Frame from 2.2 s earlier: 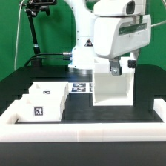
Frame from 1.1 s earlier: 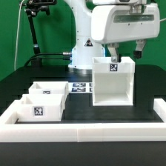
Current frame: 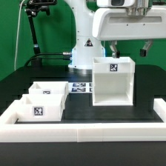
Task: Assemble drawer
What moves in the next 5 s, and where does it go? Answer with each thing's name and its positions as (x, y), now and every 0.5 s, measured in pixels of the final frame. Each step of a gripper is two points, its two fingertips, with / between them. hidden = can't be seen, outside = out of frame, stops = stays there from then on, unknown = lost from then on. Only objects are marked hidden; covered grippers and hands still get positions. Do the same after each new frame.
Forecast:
white drawer cabinet: (114, 81) (114, 81) (114, 81) (113, 81) (113, 81) (112, 81) (112, 82) (116, 89) (119, 93) (119, 95) (120, 97)
gripper: (118, 57)/(140, 56) (119, 59)/(141, 57) (117, 61)/(141, 60) (118, 65)/(141, 64) (126, 65)/(134, 64) (129, 64)/(131, 64) (129, 65)/(131, 65) (136, 70)/(138, 70) (138, 71)/(139, 71) (138, 73)/(140, 73) (141, 77)/(142, 77)

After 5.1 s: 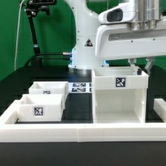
white drawer cabinet: (120, 97) (117, 96) (117, 94) (129, 92) (137, 91) (140, 92) (143, 94) (144, 95) (146, 95) (148, 96) (147, 97)
gripper: (141, 77)/(142, 76) (141, 77)/(143, 77) (138, 78)/(140, 78) (142, 77)/(143, 77) (143, 76)/(144, 76) (145, 78)/(145, 78) (149, 81)/(150, 82) (150, 81)/(150, 82) (154, 81)/(154, 82) (158, 84)/(159, 84) (158, 84)/(160, 85)

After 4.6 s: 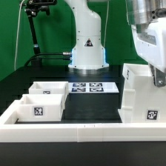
white drawer cabinet: (148, 96) (146, 97) (145, 98) stops
gripper: (159, 84)/(159, 84) (157, 83)/(162, 86) (155, 81)/outside (148, 70)/(164, 76) (130, 61)/(150, 63) (114, 65)/(144, 63) (81, 71)/(110, 66) (73, 73)/(102, 67) (60, 78)/(88, 75) (50, 86)/(77, 84) (50, 88)/(77, 86)

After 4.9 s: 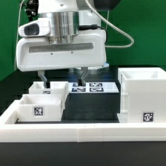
white drawer with knob: (40, 108) (40, 108) (40, 108) (40, 108) (40, 108) (40, 108) (42, 107) (44, 106) (47, 104) (53, 105) (59, 106)
gripper: (50, 87)/(77, 85) (49, 94)/(76, 93) (50, 95)/(76, 94) (50, 102)/(76, 101) (50, 107)/(75, 107) (53, 107)/(73, 107) (61, 107)/(64, 107) (62, 107)/(63, 107) (66, 102)/(68, 102) (68, 100)/(69, 99) (70, 102)/(71, 102)

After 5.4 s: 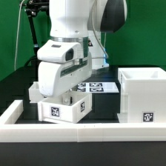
white drawer with knob: (65, 107) (73, 108) (82, 109) (91, 109) (96, 110) (98, 111) (99, 112) (103, 112) (107, 114) (107, 114) (109, 114)
gripper: (69, 102)/(69, 102) (69, 104)/(69, 103) (68, 104)/(68, 103) (85, 104)/(85, 103) (86, 105)/(86, 104) (89, 107)/(89, 106) (90, 108)/(90, 107) (96, 109)/(96, 108) (97, 111)/(97, 111) (97, 111)/(97, 111) (99, 111)/(99, 111)

